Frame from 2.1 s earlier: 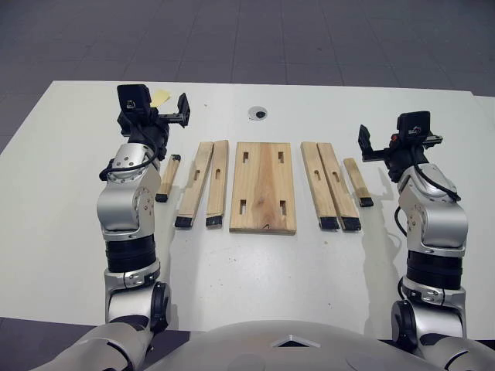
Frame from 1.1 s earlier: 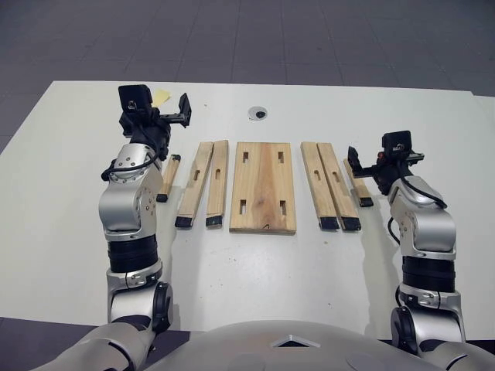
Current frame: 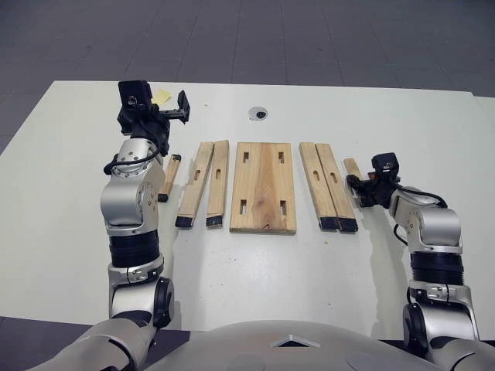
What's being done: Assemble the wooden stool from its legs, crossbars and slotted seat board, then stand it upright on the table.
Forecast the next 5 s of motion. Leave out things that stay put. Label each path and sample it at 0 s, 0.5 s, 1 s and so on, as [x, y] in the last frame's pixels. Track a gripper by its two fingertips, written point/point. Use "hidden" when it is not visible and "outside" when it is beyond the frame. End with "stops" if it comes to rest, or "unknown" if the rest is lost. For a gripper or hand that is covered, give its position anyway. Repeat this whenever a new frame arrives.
short wooden crossbar: [357, 182] [372, 131] [387, 80] [348, 51] [318, 67] [312, 76] [307, 77] [304, 83] [230, 86] [180, 132] [183, 149]
left gripper: [127, 96]/[183, 90] [151, 80]/[198, 71] [175, 63]/[213, 52] [274, 44]/[311, 17] [304, 46]/[336, 21] [303, 47]/[327, 27] [302, 51]/[312, 43] [299, 57]/[309, 51] [219, 63]/[230, 56] [164, 113]/[175, 108] [168, 131]/[180, 127]
right gripper: [348, 177]/[373, 172] [362, 129]/[385, 123] [377, 81]/[397, 74] [335, 53]/[358, 44] [303, 70]/[324, 59] [297, 77]/[318, 66] [294, 79]/[315, 68] [288, 96]/[312, 81] [314, 123]/[353, 108] [344, 106]/[399, 100] [341, 108]/[395, 104]

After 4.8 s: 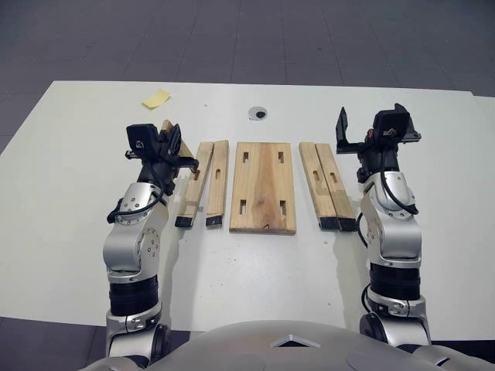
short wooden crossbar: [181, 148] [186, 152] [186, 155] [184, 155] [184, 156] [182, 159] stops
left gripper: [166, 128]/[177, 124] [172, 135]/[185, 131] [171, 138]/[183, 134] [169, 139]/[182, 135] [170, 140]/[183, 137] [169, 143]/[182, 140] [166, 148]/[184, 145] [160, 157]/[193, 153] [152, 140]/[197, 137] [127, 81]/[182, 77] [134, 78]/[187, 76]
right gripper: [343, 107]/[397, 104] [339, 108]/[391, 104] [336, 108]/[389, 104] [335, 108]/[388, 103] [327, 110]/[380, 104] [321, 101]/[375, 93] [317, 95]/[371, 86] [316, 94]/[370, 83] stops

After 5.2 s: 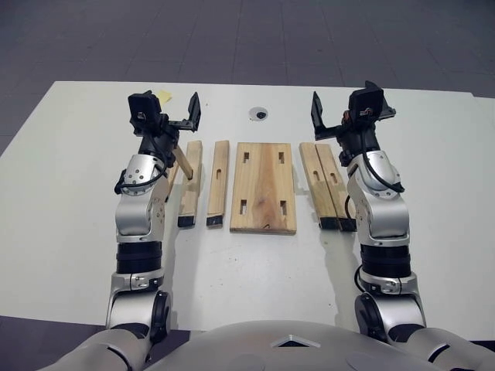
left gripper: [147, 92]/[196, 92] [150, 100]/[199, 104] [143, 99]/[193, 104] [132, 83]/[184, 86] [141, 76]/[193, 82] [147, 83]/[198, 93] [123, 78]/[184, 88] [132, 118]/[187, 126] [150, 171]/[194, 175] [167, 204]/[198, 206] [172, 199]/[194, 201]
right gripper: [315, 91]/[367, 81] [313, 91]/[366, 81] [313, 92]/[365, 82] [313, 94]/[364, 83] [312, 94]/[364, 84] [312, 95]/[364, 85] [318, 96]/[370, 88] [323, 98]/[375, 91] [328, 101]/[381, 95] stops

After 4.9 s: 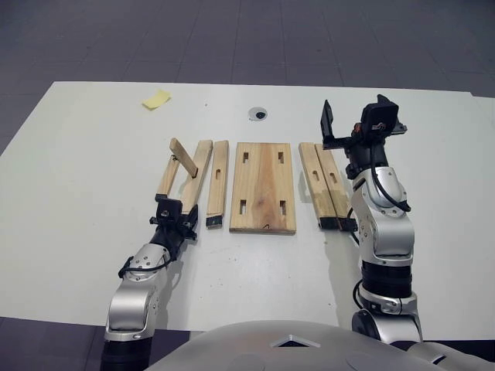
short wooden crossbar: [184, 158] [161, 136] [204, 94] [247, 53] [273, 29] [276, 31] [282, 39] [296, 49] [309, 60] [302, 56] [300, 64]
wooden leg with black tip: [195, 182] [175, 161] [215, 123] [255, 86] [280, 64] [282, 65] [294, 66] [318, 70] [341, 74] [339, 69] [339, 73]
slotted wooden seat board: [263, 188] [263, 188] [263, 188] [263, 188] [263, 188] [263, 188] [263, 188] [263, 188] [263, 188] [265, 174] [267, 163]
left gripper: [175, 202]/[196, 205] [159, 184]/[182, 185] [190, 151]/[213, 157] [221, 117]/[244, 129] [241, 98]/[264, 113] [243, 100]/[267, 115] [246, 115]/[266, 134] [251, 149]/[262, 180] [255, 183]/[257, 227] [252, 176]/[259, 217] [257, 150]/[274, 191]
right gripper: [326, 100]/[379, 94] [329, 92]/[381, 96] [324, 57]/[358, 68] [318, 21]/[335, 39] [313, 0]/[321, 21] [309, 0]/[321, 17] [319, 4]/[331, 20] [342, 13]/[353, 28] [366, 22]/[375, 36] [365, 15]/[376, 29] [364, 22]/[375, 36]

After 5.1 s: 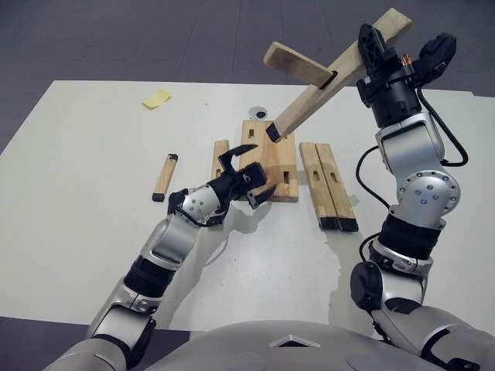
short wooden crossbar: [300, 66] [304, 104] [306, 123] [304, 127] [300, 128] [297, 131] [293, 137] [289, 143] stops
wooden leg with black tip: [340, 74] [346, 108] [345, 130] [343, 131] [342, 128] [340, 127] [336, 129] [332, 131] stops
left gripper: [258, 145]/[277, 185] [153, 106]/[198, 104] [145, 93]/[189, 78] [149, 91]/[191, 73] [150, 91]/[190, 71] [151, 89]/[191, 69] [153, 87]/[194, 67] [154, 84]/[197, 64] [148, 87]/[191, 64] [123, 94]/[163, 66] [119, 101]/[161, 71]
right gripper: [364, 24]/[374, 37] [365, 66]/[378, 77] [365, 93]/[378, 102] [361, 95]/[375, 104] [356, 91]/[372, 101] [348, 93]/[366, 102] [335, 104]/[355, 111] [321, 115]/[345, 120] [341, 98]/[381, 105] [383, 85]/[431, 90] [333, 174]/[378, 164]

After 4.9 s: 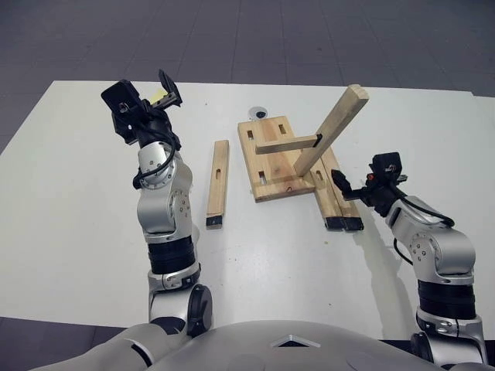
wooden leg with black tip: [340, 186] [343, 185] [346, 185] [347, 182] [410, 73] [379, 15] [330, 16] [308, 32] [305, 42] [243, 24] [166, 0]
left gripper: [118, 100]/[161, 70] [121, 107]/[162, 77] [123, 111]/[163, 82] [133, 121]/[174, 98] [142, 70]/[180, 46] [231, 19]/[271, 11] [277, 0]/[311, 0] [279, 0]/[296, 0] [275, 0]/[288, 0] [201, 0]/[213, 0] [108, 0]/[120, 0]
right gripper: [333, 171]/[379, 162] [335, 185]/[376, 173] [336, 194]/[364, 184] [340, 191]/[363, 183] [393, 93]/[424, 90] [356, 27]/[395, 22] [313, 38]/[352, 17] [299, 70]/[334, 47] [298, 78]/[332, 56] [376, 44]/[404, 32] [473, 0]/[493, 0]

